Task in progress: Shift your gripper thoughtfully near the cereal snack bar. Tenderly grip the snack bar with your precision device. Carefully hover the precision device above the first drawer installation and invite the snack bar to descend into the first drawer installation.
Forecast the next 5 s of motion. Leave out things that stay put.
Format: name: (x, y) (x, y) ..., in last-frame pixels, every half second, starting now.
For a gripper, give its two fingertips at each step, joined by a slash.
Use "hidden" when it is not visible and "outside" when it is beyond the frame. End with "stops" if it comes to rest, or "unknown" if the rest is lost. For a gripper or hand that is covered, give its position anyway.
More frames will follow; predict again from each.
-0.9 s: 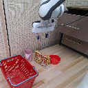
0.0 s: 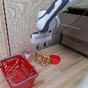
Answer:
yellow cereal snack bar box: (42, 60) (42, 60) (42, 60) (42, 61) (42, 57) (46, 49) (48, 35) (50, 21) (52, 7) (62, 0) (72, 0)
gripper: (45, 46)/(38, 48) (44, 53)/(37, 55) (42, 56)/(35, 58) (40, 56)/(35, 58) (41, 52)/(38, 53) (44, 44)/(41, 45) (45, 32)/(42, 33) (46, 18)/(43, 18) (49, 5)/(46, 6) outside outside

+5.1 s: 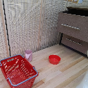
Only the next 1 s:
yellow cereal snack bar box: (74, 0) (83, 0) (81, 0)

